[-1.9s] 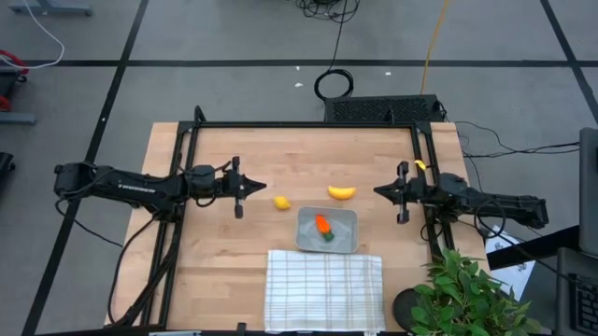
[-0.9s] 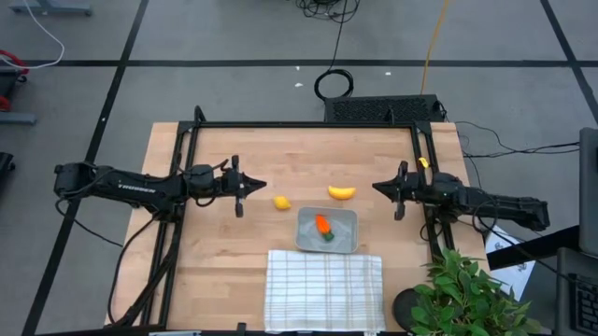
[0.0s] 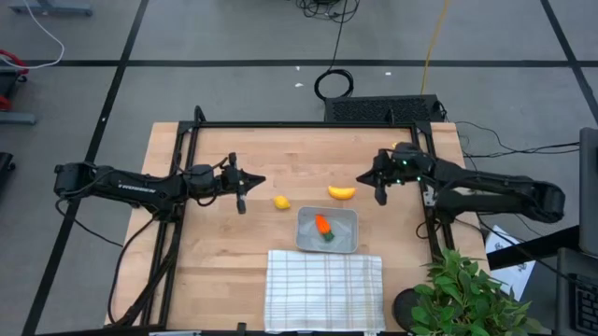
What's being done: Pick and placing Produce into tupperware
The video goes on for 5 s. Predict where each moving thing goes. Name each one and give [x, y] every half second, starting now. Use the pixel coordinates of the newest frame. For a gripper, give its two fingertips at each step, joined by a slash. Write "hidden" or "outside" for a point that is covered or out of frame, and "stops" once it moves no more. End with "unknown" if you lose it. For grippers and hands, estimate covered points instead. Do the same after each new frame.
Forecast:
robot's right gripper: [356, 180]/[356, 180] [355, 180]/[355, 177] [354, 190]/[356, 178] [355, 196]/[354, 182] [352, 196]/[351, 182] [348, 199]/[346, 186] [346, 202]/[344, 188] [345, 204]/[344, 191] [345, 201]/[344, 195] [342, 195]/[342, 189] [344, 191]/[344, 184]

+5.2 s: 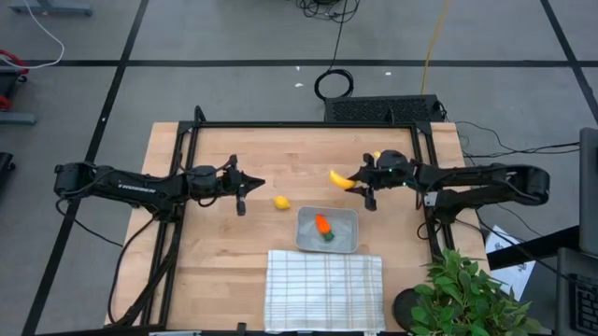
yellow toy banana: [342, 181] [337, 181] [338, 186] [340, 191] [327, 206] [322, 221] [321, 231] stops
robot's right gripper: [344, 189]/[344, 182] [340, 189]/[339, 182] [342, 188]/[342, 180] [345, 199]/[344, 192] [333, 214]/[331, 207] [328, 229]/[326, 222] [328, 238]/[326, 232] [325, 238]/[323, 232] [326, 239]/[325, 232] [326, 234]/[325, 227] [326, 242]/[325, 234]

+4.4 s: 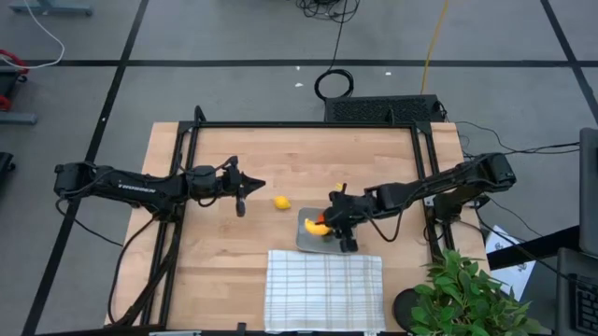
robot's right gripper: [326, 234]/[324, 227] [326, 239]/[325, 232] [325, 246]/[324, 239] [329, 245]/[328, 238] [329, 246]/[328, 239] [327, 242]/[326, 235] [325, 238]/[323, 231] [323, 239]/[322, 232] [323, 242]/[321, 231] [323, 239]/[320, 228] [319, 224]/[319, 224]

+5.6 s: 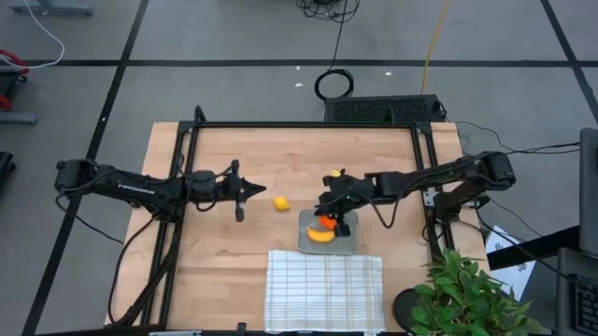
robot's left gripper: [267, 189]/[267, 189] [261, 183]/[261, 183] [259, 180]/[259, 180] [258, 179]/[258, 180] [258, 180]/[258, 180] [258, 181]/[258, 181] [257, 183]/[257, 183] [249, 181]/[249, 181] stops
robot's right gripper: [316, 215]/[316, 215] [335, 194]/[335, 194] [354, 188]/[354, 188] [357, 187]/[357, 187] [357, 189]/[357, 189] [357, 191]/[357, 191] stops

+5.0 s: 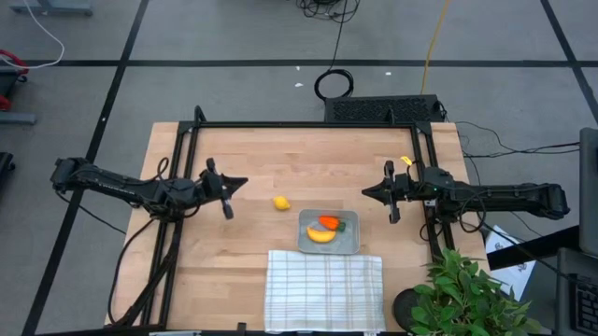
robot's left gripper: [248, 179]/[249, 180] [257, 174]/[257, 175] [276, 172]/[276, 172] [280, 176]/[280, 176] [282, 180]/[281, 184] [283, 176]/[280, 191] [285, 188]/[281, 205] [286, 194]/[281, 210] stops

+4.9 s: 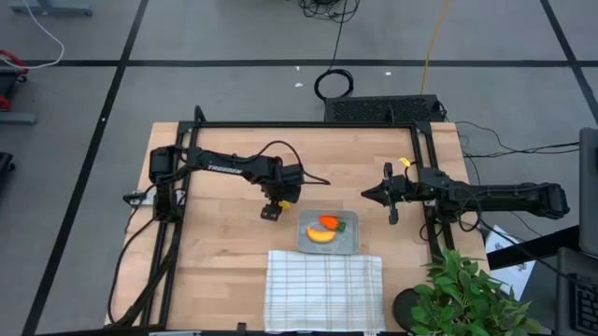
yellow toy lemon: [281, 203] [281, 203] [283, 202] [283, 198] [291, 198] [303, 200] [316, 214] [324, 225] [326, 228] [328, 231] [330, 235]
robot's left gripper: [286, 196]/[280, 211] [284, 197]/[279, 212] [285, 196]/[280, 209] [284, 194]/[280, 205] [288, 186]/[284, 197] [305, 185]/[301, 197] [321, 212]/[312, 223] [332, 216]/[324, 226] [333, 220]/[325, 230] [338, 223]/[333, 235] [338, 231]/[333, 242]

